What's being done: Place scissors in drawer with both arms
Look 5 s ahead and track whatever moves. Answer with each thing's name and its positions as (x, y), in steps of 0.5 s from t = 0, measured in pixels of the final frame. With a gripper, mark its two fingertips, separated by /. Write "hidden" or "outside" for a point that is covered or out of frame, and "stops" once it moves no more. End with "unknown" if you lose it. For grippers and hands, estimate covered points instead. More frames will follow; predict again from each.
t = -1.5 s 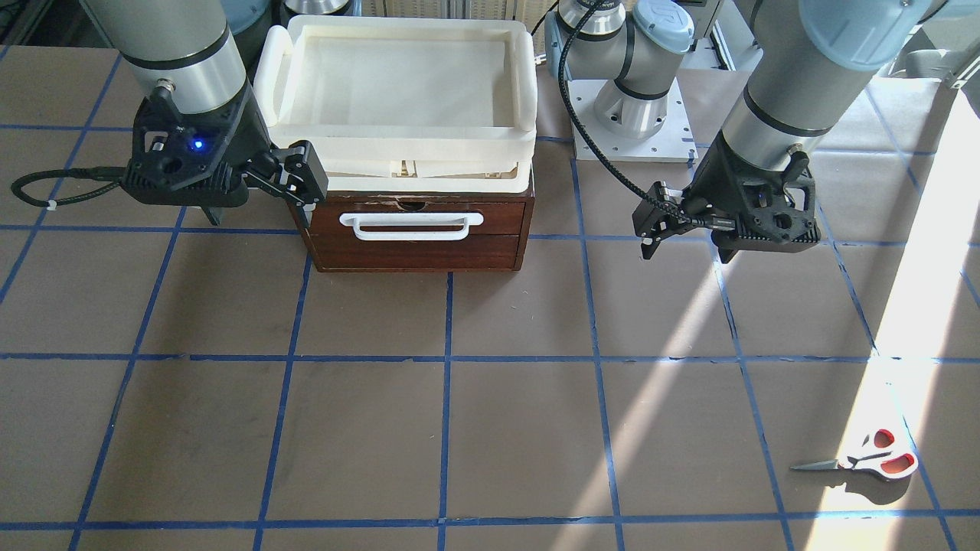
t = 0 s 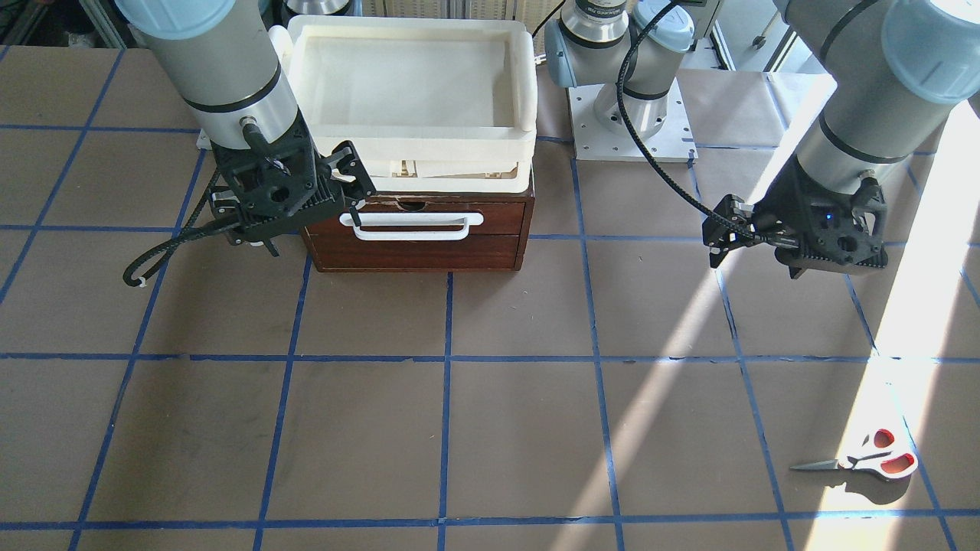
robot's left gripper: (785, 275)/(712, 265) (827, 307)/(755, 282) (860, 349)/(796, 309) (873, 394)/(821, 343) (870, 418)/(832, 362) (876, 452)/(847, 393) (873, 471)/(851, 412) (874, 488)/(853, 429) (869, 493)/(848, 436) (864, 493)/(846, 440) (859, 479)/(850, 454)
robot's right gripper: (353, 221)/(278, 248) (359, 224)/(307, 275) (383, 204)/(362, 264) (388, 221)/(384, 283) (394, 231)/(395, 290) (401, 238)/(402, 295) (407, 233)/(409, 289) (412, 224)/(413, 278) (411, 223)/(411, 273) (409, 229)/(410, 274) (408, 233)/(409, 272)

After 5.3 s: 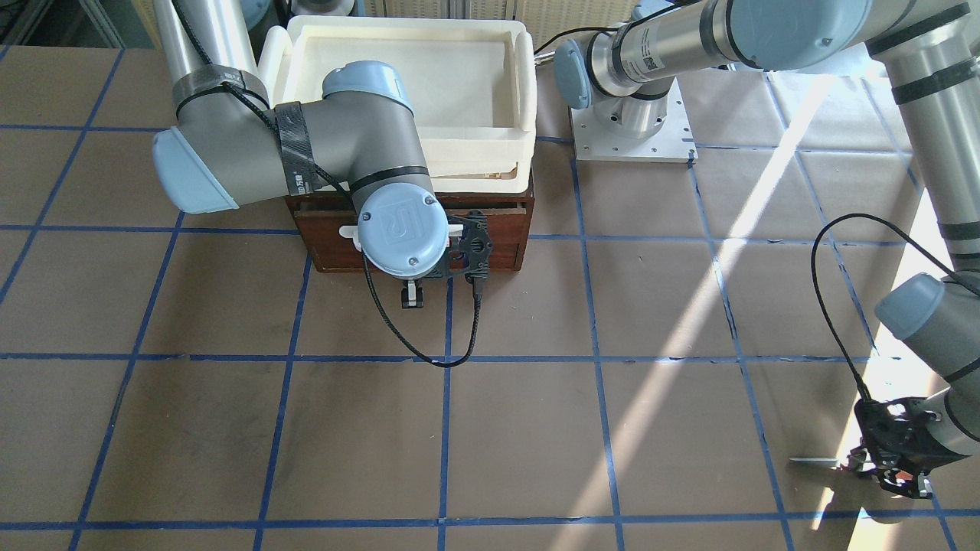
red-handled scissors: (864, 455) (858, 442) (852, 429) (837, 416) (812, 404) (788, 393) (777, 392) (767, 390) (753, 387) (682, 351) (610, 316)
wooden drawer with white handle: (415, 208) (414, 221) (412, 234) (412, 246) (412, 256) (412, 266) stops
robot's left gripper: (860, 476)/(852, 456) (864, 474)/(857, 453) (857, 451)/(850, 429) (841, 430)/(832, 407) (809, 409)/(800, 385) (790, 405)/(781, 381) (782, 405)/(773, 381) (779, 405)/(771, 381) (759, 401)/(752, 378) (697, 377)/(690, 353) (610, 340)/(604, 316)
robot's right gripper: (410, 241)/(411, 273) (409, 260)/(409, 293) (407, 283)/(407, 316) (409, 302)/(409, 335) (409, 316)/(409, 350) (408, 329)/(408, 364) (407, 327)/(402, 372) (374, 308)/(352, 374) (324, 246)/(262, 299) (283, 190)/(194, 213) (262, 179)/(170, 187)

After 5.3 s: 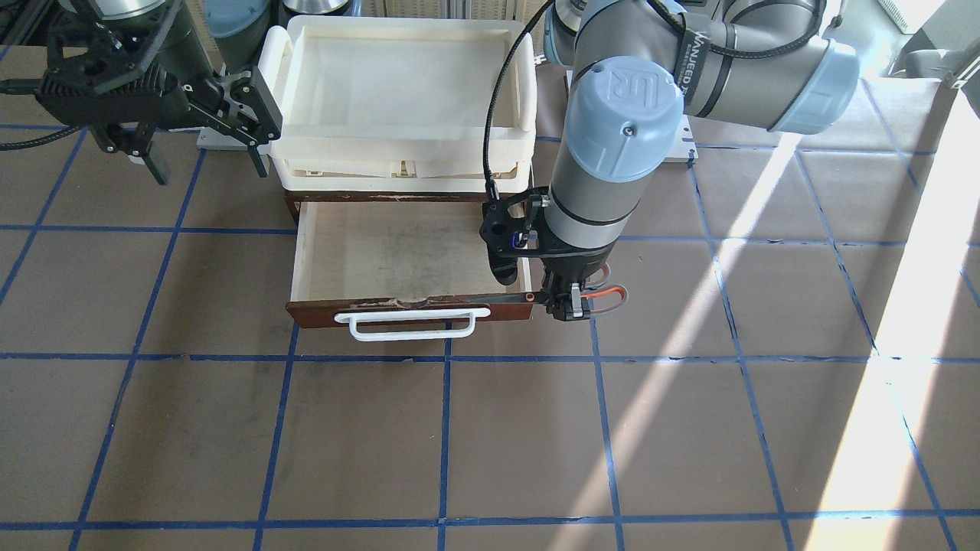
red-handled scissors: (560, 291) (521, 270) (482, 250) (462, 243) (459, 247) (457, 251) (458, 255) stops
robot's left gripper: (555, 310)/(550, 288) (487, 273)/(485, 252) (463, 259)/(463, 239) (456, 253)/(457, 233) (453, 258)/(454, 238) (451, 259)/(453, 239) (450, 263)/(453, 227) (456, 261)/(448, 205) (491, 256)/(443, 209) (616, 265)/(540, 242) (728, 255)/(648, 247)

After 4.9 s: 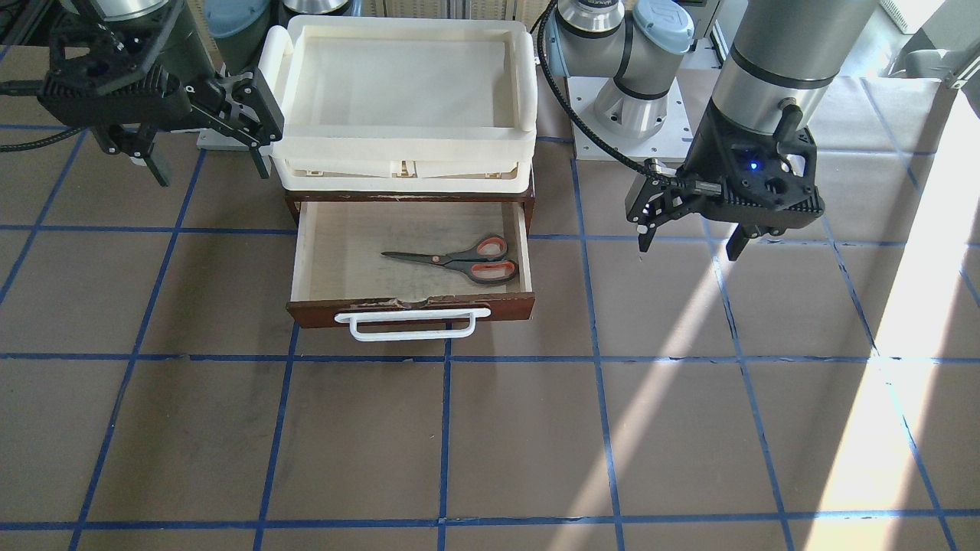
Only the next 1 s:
robot's left gripper: (720, 258)/(640, 249) (744, 232)/(666, 228) (745, 217)/(669, 215)

